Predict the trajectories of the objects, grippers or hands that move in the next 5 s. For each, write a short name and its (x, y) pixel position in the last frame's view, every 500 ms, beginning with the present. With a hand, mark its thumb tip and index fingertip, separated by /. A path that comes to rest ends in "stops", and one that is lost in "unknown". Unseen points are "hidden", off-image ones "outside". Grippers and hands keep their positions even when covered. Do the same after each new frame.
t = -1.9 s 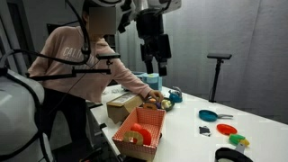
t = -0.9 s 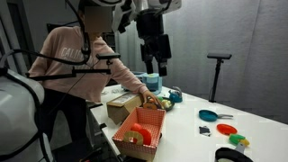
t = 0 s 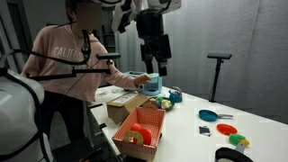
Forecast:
human hand: (148, 83)/(151, 79) (86, 86)/(89, 88) outside outside outside outside outside outside outside outside outside

